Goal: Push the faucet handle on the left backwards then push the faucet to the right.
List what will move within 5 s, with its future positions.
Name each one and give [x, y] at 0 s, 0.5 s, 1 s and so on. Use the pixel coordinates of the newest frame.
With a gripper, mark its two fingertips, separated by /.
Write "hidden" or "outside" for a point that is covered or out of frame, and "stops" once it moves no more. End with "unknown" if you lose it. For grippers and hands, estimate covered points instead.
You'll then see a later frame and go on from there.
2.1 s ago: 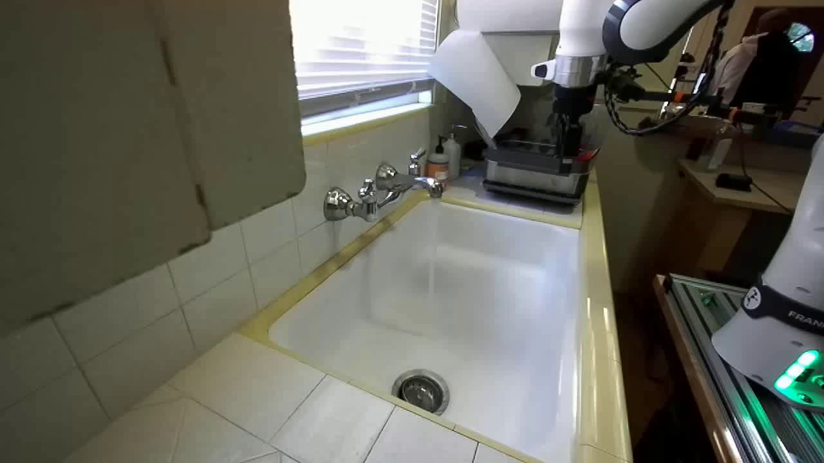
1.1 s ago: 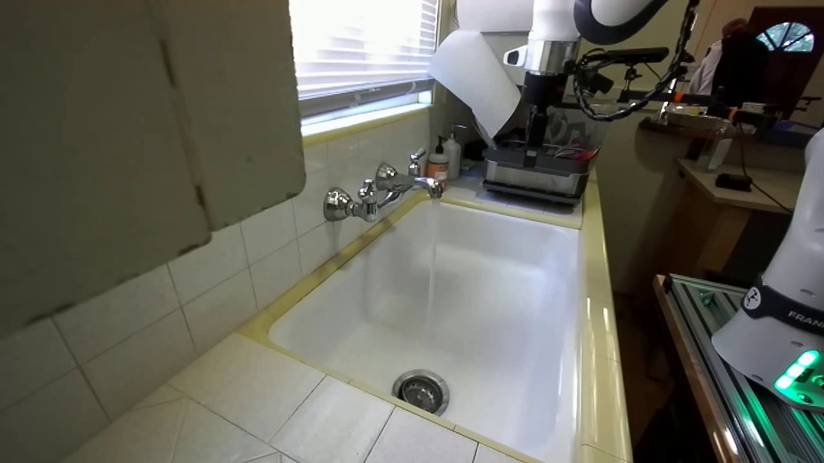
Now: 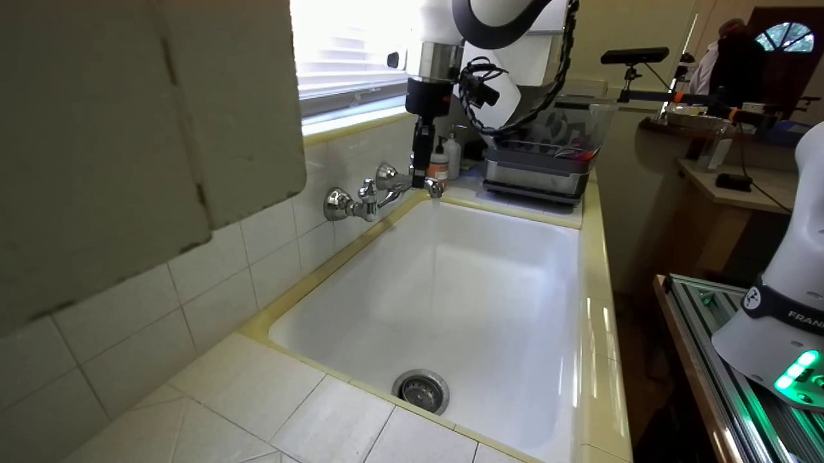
gripper: [418, 175]/[418, 187] [399, 193]/[399, 195] [381, 200]/[381, 200] [369, 202]/[369, 202] [360, 203]/[360, 203] [359, 203]/[359, 204] [359, 203]/[359, 204] [363, 201]/[363, 201] [392, 190]/[391, 191] [410, 176]/[404, 182] [428, 151]/[412, 161]

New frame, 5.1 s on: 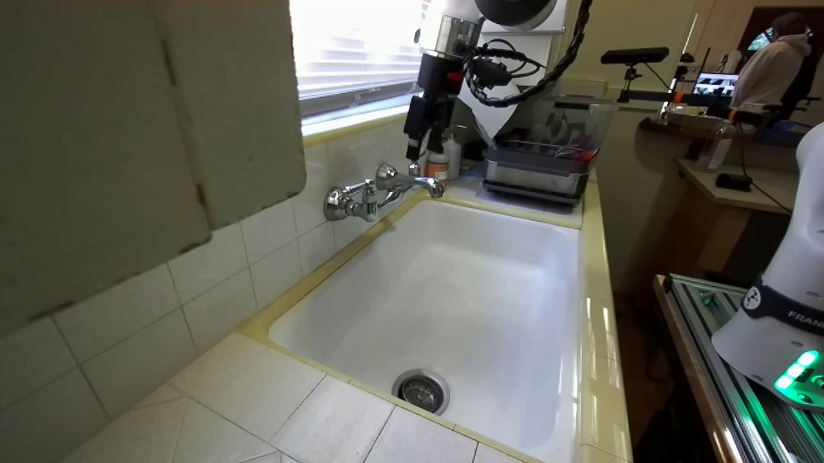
gripper: [430, 151]/[413, 160] [435, 166]/[423, 172] [440, 171]/[419, 181] [446, 178]/[425, 189] [449, 174]/[428, 186] [454, 173]/[433, 185] [462, 171]/[442, 182] [464, 168]/[448, 180] [467, 166]/[453, 179] [468, 166]/[456, 178] [472, 157]/[460, 168]

